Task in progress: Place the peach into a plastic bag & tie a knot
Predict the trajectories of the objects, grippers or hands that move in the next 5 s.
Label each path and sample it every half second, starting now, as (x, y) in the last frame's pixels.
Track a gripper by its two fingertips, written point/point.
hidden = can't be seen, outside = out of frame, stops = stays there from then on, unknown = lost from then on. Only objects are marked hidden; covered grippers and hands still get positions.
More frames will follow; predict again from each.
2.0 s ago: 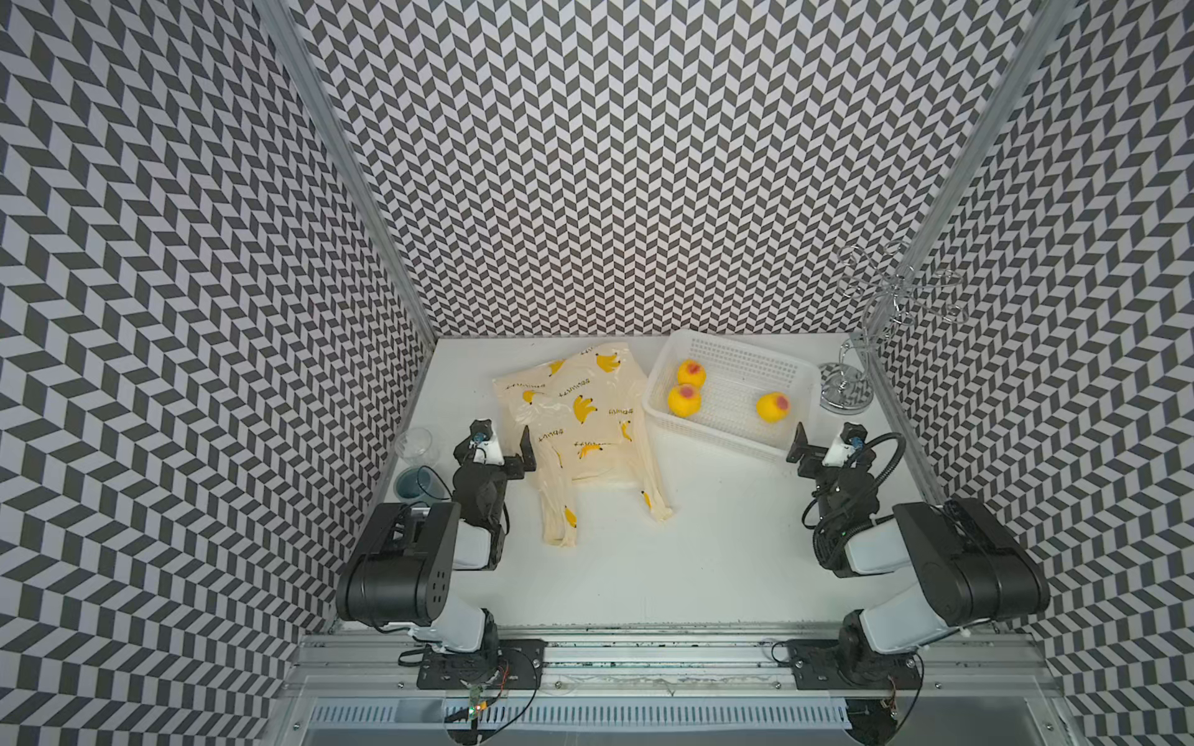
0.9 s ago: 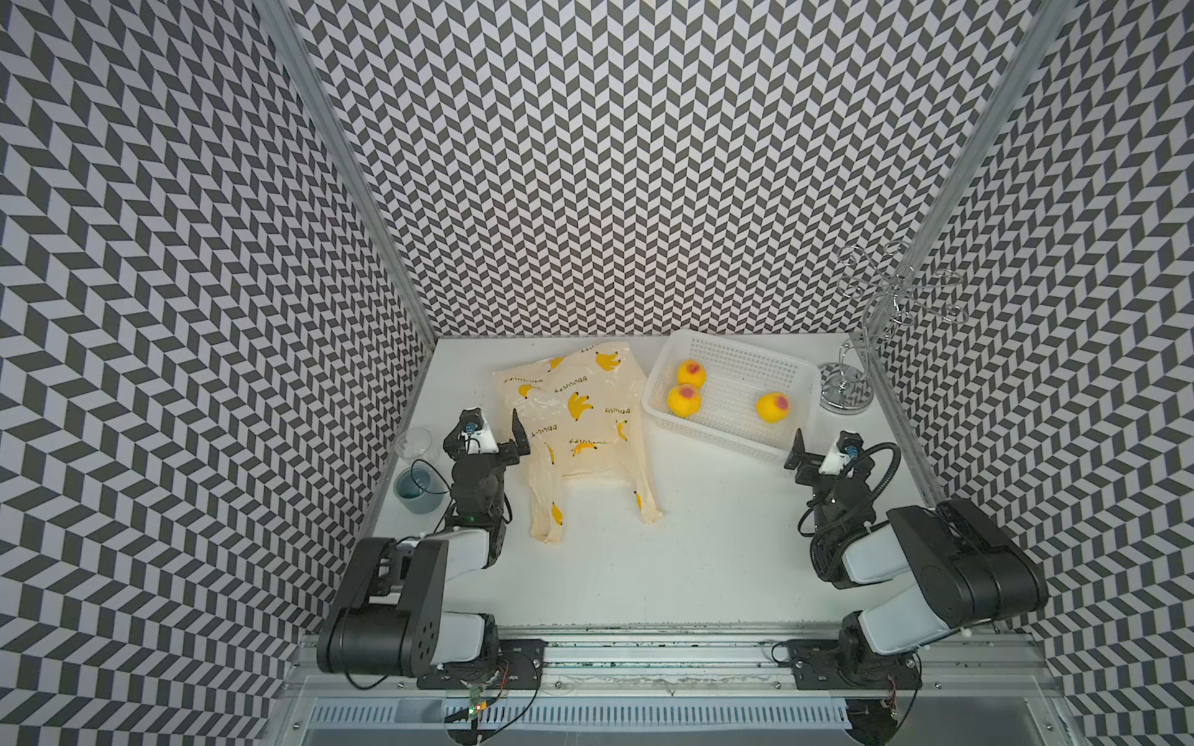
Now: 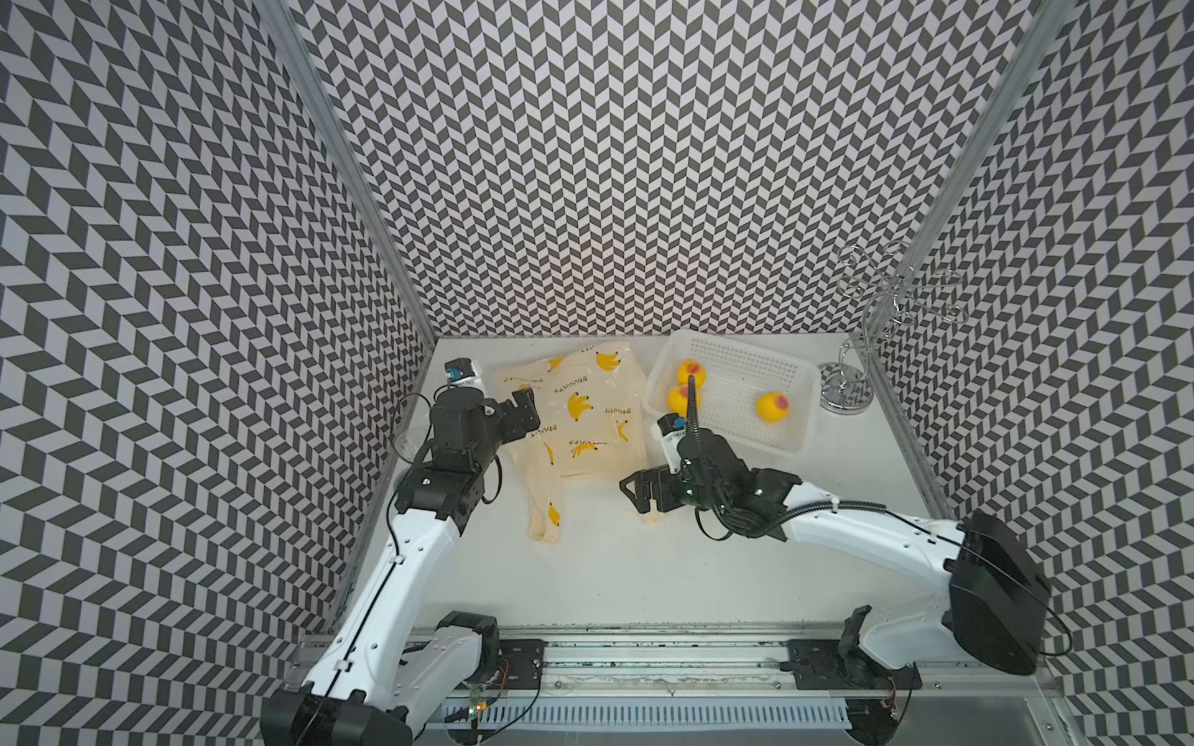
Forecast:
yellow peach: (772, 407) (772, 407) (772, 407) (772, 407) hidden (773, 408) (775, 411) (772, 407) (748, 394) (647, 449) (606, 476)
robot's left gripper: (484, 407)/(529, 392) (537, 520)/(584, 509) (544, 524)/(586, 518) (576, 498)/(578, 497) (596, 453)/(597, 453) (595, 423)/(595, 423) (600, 430)/(601, 430) (601, 435)/(601, 435) (603, 436)/(604, 436) (601, 446)/(602, 446) (610, 452)/(610, 452)
robot's right gripper: (624, 481)/(663, 471) (640, 485)/(652, 480) (645, 471)/(654, 468) (660, 458)/(666, 456) (665, 432)/(693, 426) (736, 384)/(777, 389) (748, 401)/(788, 402) (758, 404)/(788, 404) (726, 373)/(755, 374) (628, 440)/(644, 436) (580, 476)/(593, 469)

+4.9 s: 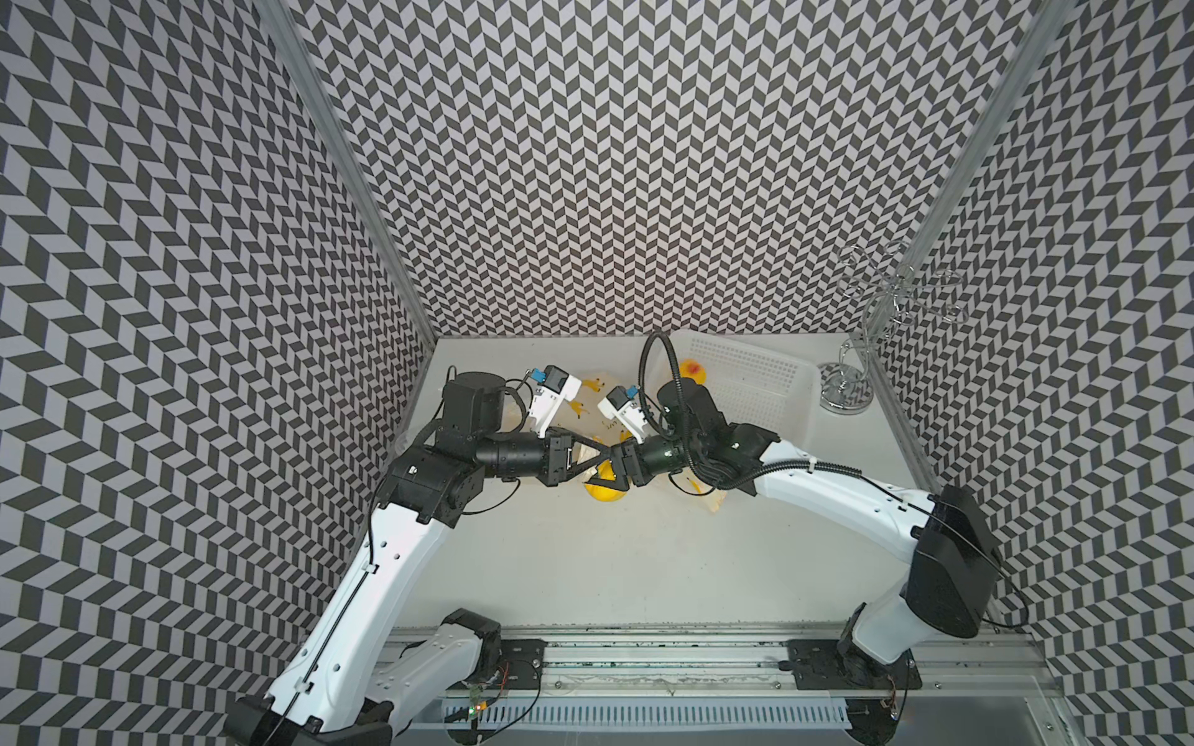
banana-print plastic bag: (597, 425) (556, 395) (554, 409) (543, 480) (533, 508) (532, 495) (532, 489) stops
yellow peach: (604, 483) (619, 431) hidden hidden hidden hidden hidden hidden hidden hidden hidden
yellow peach: hidden hidden (685, 401) (685, 401) (685, 401) (685, 401) (685, 401) (685, 401) (677, 404) (612, 422) (595, 423)
robot's left gripper: (609, 452)/(610, 452) (626, 477)/(626, 477) (639, 467)/(639, 467) (647, 456)/(647, 456) (645, 460)/(645, 461) (599, 441)/(599, 441) (602, 439)/(603, 439) (600, 436)/(601, 436) (602, 437)/(602, 437) stops
robot's right gripper: (582, 475)/(595, 468) (587, 432)/(598, 434) (566, 415)/(582, 422) (556, 456)/(568, 460) (549, 463)/(577, 464) (609, 430)/(626, 430) (680, 370)/(720, 380) (668, 393)/(705, 398) (675, 397)/(703, 400) (595, 441)/(613, 431) (581, 435)/(596, 430)

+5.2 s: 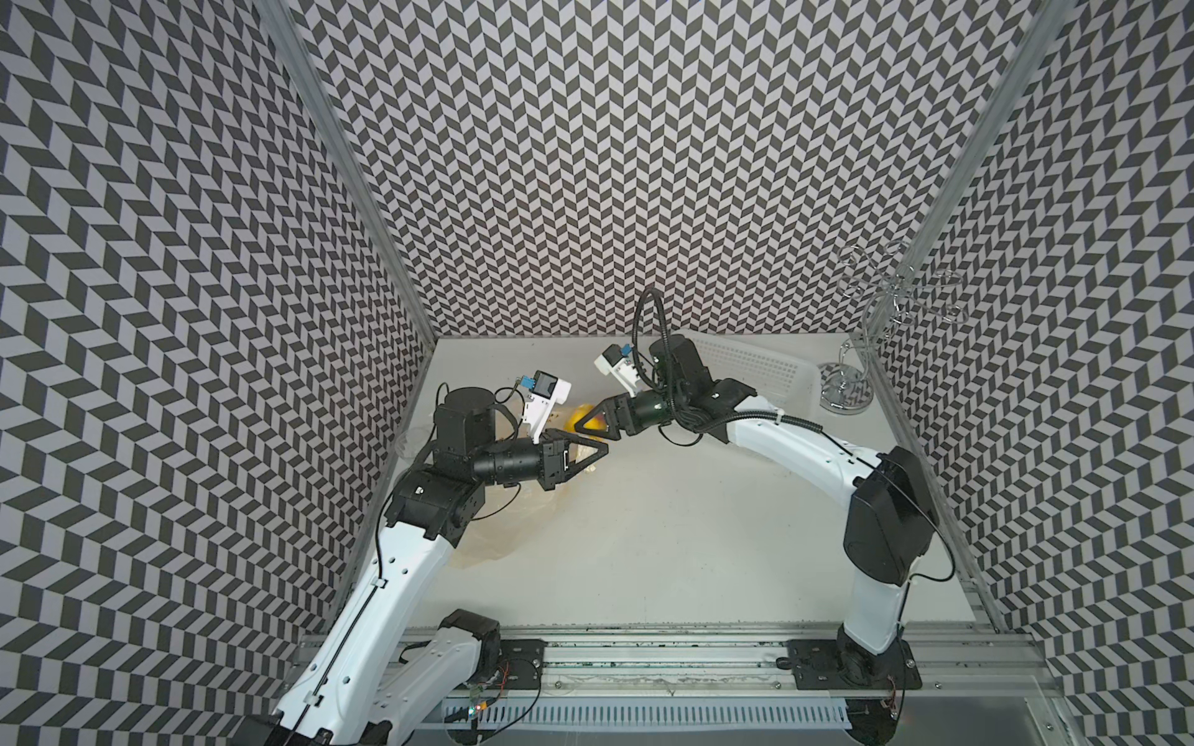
yellow peach: hidden hidden hidden (692, 375) hidden hidden (604, 440) hidden hidden hidden hidden
robot's left gripper: (607, 448)/(607, 448) (608, 438)/(609, 438) (600, 425)/(600, 425) (602, 423)/(603, 423) (603, 425)/(604, 425) (603, 425)/(604, 425) (602, 428)/(602, 428) (606, 430)/(606, 430) (608, 430)/(609, 430) (593, 420)/(593, 420) (596, 420)/(596, 420)
robot's right gripper: (576, 429)/(591, 423) (543, 454)/(563, 447) (653, 375)/(670, 379) (683, 377)/(721, 383) (674, 361)/(708, 365) (684, 375)/(701, 377) (624, 392)/(641, 386) (550, 465)/(561, 460) (533, 446)/(555, 439) (598, 398)/(624, 390) (615, 382)/(654, 388)

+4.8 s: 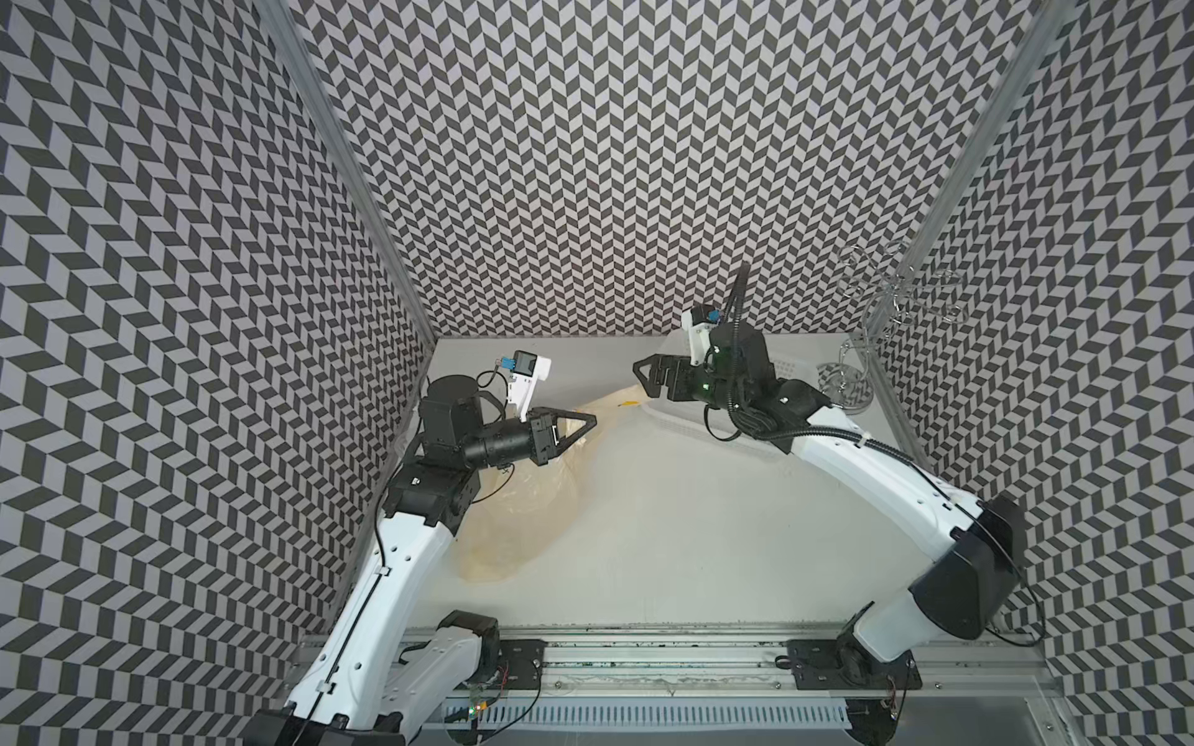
banana-print plastic bag: (526, 487) (528, 487) (562, 478) (605, 474) (639, 470) (634, 470) (634, 468) (634, 466) (647, 453) stops
robot's left gripper: (595, 420)/(596, 420) (596, 420)/(596, 420) (587, 392)/(588, 392) (614, 400)/(614, 400) (623, 385)/(623, 385) (639, 384)/(640, 384) (650, 383)/(651, 383) (639, 395)/(642, 400) (597, 401)/(627, 425) (652, 400)/(678, 438) (656, 387)/(679, 416)
robot's right gripper: (634, 368)/(674, 369) (611, 396)/(631, 401) (684, 366)/(685, 366) (752, 386)/(766, 390) (702, 380)/(737, 360) (642, 424)/(670, 381) (608, 425)/(626, 385) (622, 390)/(623, 388) (636, 380)/(637, 378) (633, 386)/(634, 383) (620, 380)/(620, 379)

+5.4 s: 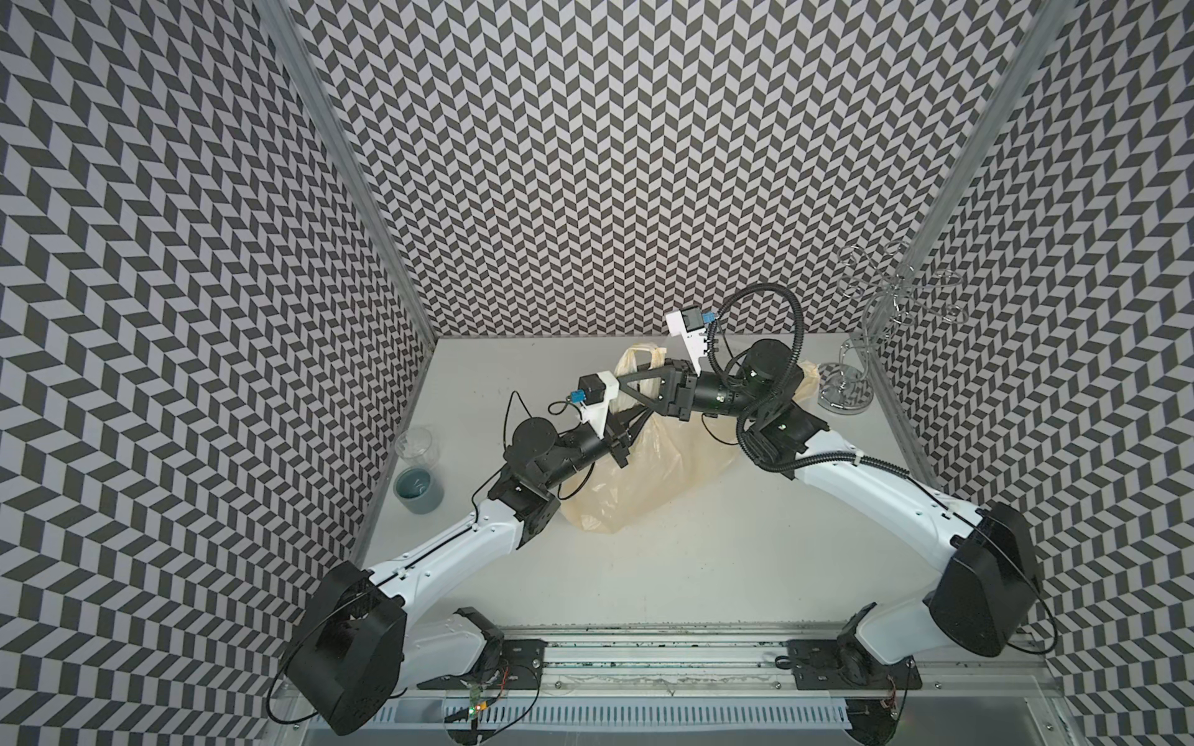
banana-print plastic bag: (649, 451) (631, 450) (612, 449) (618, 448) (617, 449) (614, 454) (618, 455) (626, 463) (631, 476) stops
robot's left gripper: (654, 398)/(657, 401) (623, 398)/(624, 399) (617, 399)/(617, 399) (617, 401)/(617, 401) (620, 404)/(621, 405) (614, 405)/(628, 416) (623, 387)/(642, 404) (628, 393)/(628, 393) (652, 435)/(653, 436) (654, 436)/(661, 446) (655, 414)/(666, 433)
robot's right gripper: (616, 381)/(617, 377) (692, 330)/(727, 327) (712, 374)/(755, 383) (735, 368)/(775, 384) (715, 355)/(744, 376) (712, 373)/(713, 374) (698, 382)/(700, 382) (708, 388)/(709, 388) (664, 392)/(665, 391) (646, 399)/(646, 398) (637, 397)/(638, 396)

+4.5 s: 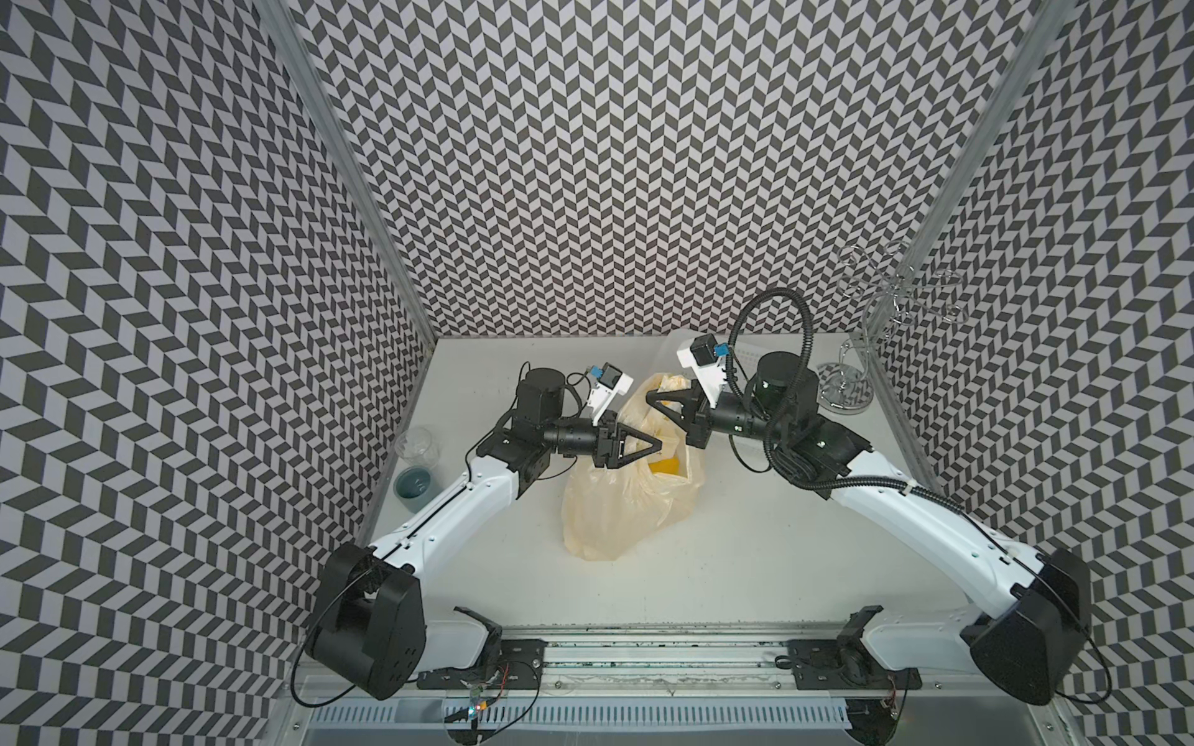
banana-print plastic bag: (632, 477) (632, 474) (632, 472) (632, 470) (632, 470) (631, 469) (624, 467) (619, 468) (607, 468) (594, 467) (580, 466)
robot's left gripper: (654, 436)/(661, 446) (655, 414)/(666, 433) (665, 420)/(674, 436) (665, 421)/(667, 425) (664, 418)/(666, 422) (660, 414)/(663, 420) (648, 407)/(652, 410) (633, 402)/(634, 402) (635, 407)/(635, 407) (628, 406)/(628, 406) (625, 410)/(625, 410)
robot's right gripper: (646, 399)/(646, 398) (637, 397)/(638, 396) (627, 401)/(629, 400) (656, 385)/(667, 382) (660, 384)/(676, 386) (658, 382)/(659, 383) (658, 377)/(659, 377) (649, 392)/(650, 392) (626, 425)/(626, 424) (611, 452)/(612, 451) (605, 462)/(615, 449)

